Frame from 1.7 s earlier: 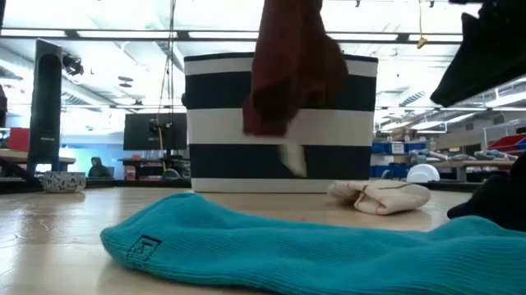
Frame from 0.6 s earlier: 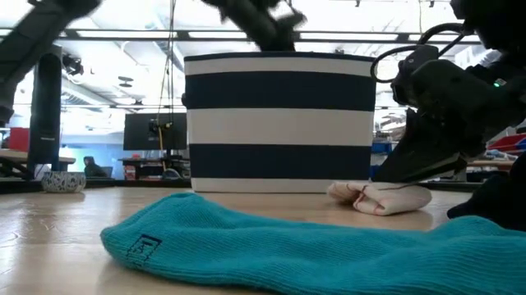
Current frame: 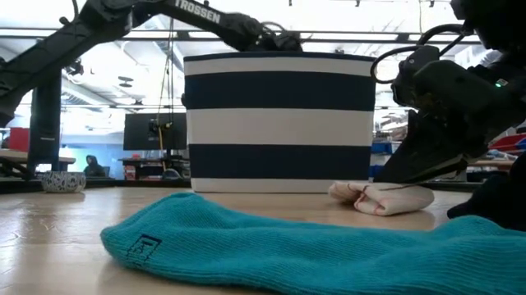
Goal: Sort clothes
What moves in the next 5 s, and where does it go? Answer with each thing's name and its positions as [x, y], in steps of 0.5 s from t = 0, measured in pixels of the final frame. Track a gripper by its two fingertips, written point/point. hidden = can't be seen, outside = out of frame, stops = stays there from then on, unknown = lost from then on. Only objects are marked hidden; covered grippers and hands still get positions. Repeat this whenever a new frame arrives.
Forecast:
cream sock with red lines: [383, 197] [384, 198] [387, 199] [388, 199] [387, 199] [386, 199] [382, 199] [349, 159] [267, 8] [272, 62] hidden
robot's left gripper: [306, 128]/[312, 123] [292, 46]/[296, 40] outside outside [230, 14]/[228, 3] [211, 74]/[209, 65] [197, 96]/[194, 87] [194, 101]/[190, 92] stops
robot's right gripper: [374, 184]/[377, 188] [375, 184]/[377, 189] [378, 188]/[380, 192] [375, 182]/[377, 187] [366, 173]/[368, 179] [331, 137]/[331, 146] [364, 158]/[362, 162] [337, 203]/[338, 202] outside [267, 29]/[268, 29] [253, 128]/[263, 131]

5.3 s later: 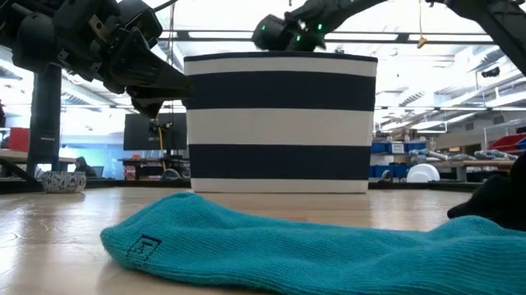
black sock: [508, 201] [508, 201] [508, 201] [508, 201] [499, 199] [457, 189] [348, 133] [260, 54] [277, 40] [298, 65] [307, 75]
teal sock: [322, 252] [322, 252] [322, 252] [322, 252] [319, 252] [302, 251] [242, 246] [187, 242] stops
robot's right gripper: [251, 124]/[264, 129] [281, 21]/[291, 31] outside outside outside [521, 209]/[521, 210] [332, 120]/[332, 120] outside outside [287, 78]/[288, 78] [289, 107]/[298, 113]

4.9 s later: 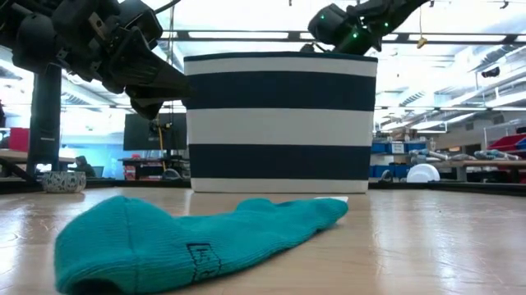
teal sock: [187, 242] [187, 242] [187, 242] [187, 242] [211, 201] [250, 132] [288, 63] [271, 47] [261, 70] hidden hidden
robot's left gripper: [195, 99]/[190, 90] [194, 99]/[190, 90] [193, 98]/[188, 88] [224, 90]/[221, 80] [279, 167]/[275, 164] [303, 195]/[303, 195] [290, 28]/[290, 28] outside [260, 84]/[260, 83] [257, 138]/[261, 136] [257, 74]/[260, 71]
robot's right gripper: [290, 110]/[297, 114] [284, 56]/[294, 65] outside [418, 2]/[416, 21] [438, 21]/[430, 47] [418, 43]/[414, 66] [406, 76]/[405, 91] [398, 100]/[399, 110] [397, 103]/[398, 112] stops

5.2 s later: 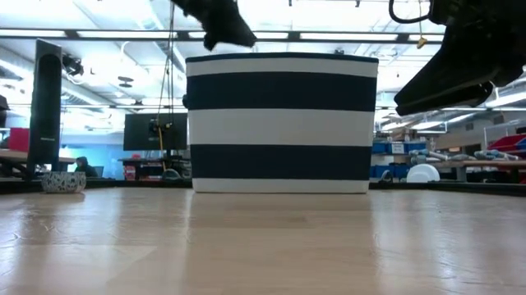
robot's left gripper: [251, 49]/[254, 45] [229, 35]/[229, 30] [192, 70]/[192, 64] [195, 67]/[195, 60] [195, 66]/[196, 60] [198, 67]/[198, 61] [205, 89]/[206, 85] stops
robot's right gripper: [395, 102]/[396, 112] [409, 88]/[406, 102] outside outside outside [364, 43]/[364, 44] outside [254, 102]/[261, 106] [257, 105]/[269, 115] [302, 30]/[311, 44] [340, 23]/[343, 40]

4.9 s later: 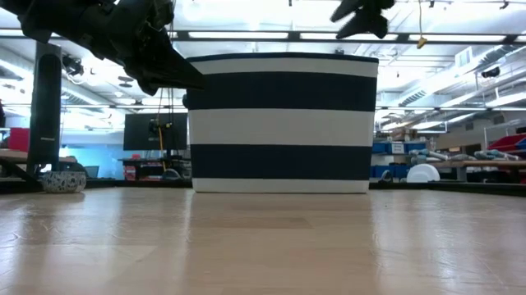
robot's left gripper: [205, 90]/[206, 87] [204, 92]/[205, 89] [193, 110]/[192, 108] [164, 105]/[162, 101] [151, 102]/[149, 98] [140, 94]/[137, 90] [140, 99]/[137, 95] stops
robot's right gripper: [328, 20]/[333, 37] [394, 74]/[393, 87] [396, 115]/[394, 128] [417, 95]/[408, 114] [438, 78]/[421, 100] [445, 79]/[428, 98] [446, 104]/[431, 118] [453, 114]/[433, 122] [442, 92]/[423, 103] stops

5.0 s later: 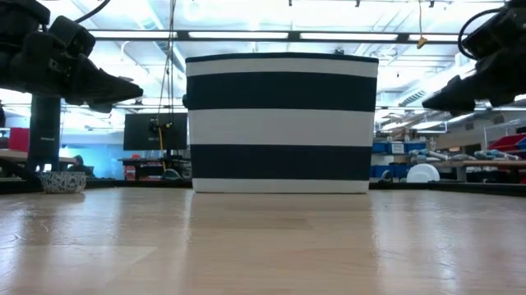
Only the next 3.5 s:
robot's right gripper: [440, 94]/[422, 104] [420, 124]/[418, 128] stops

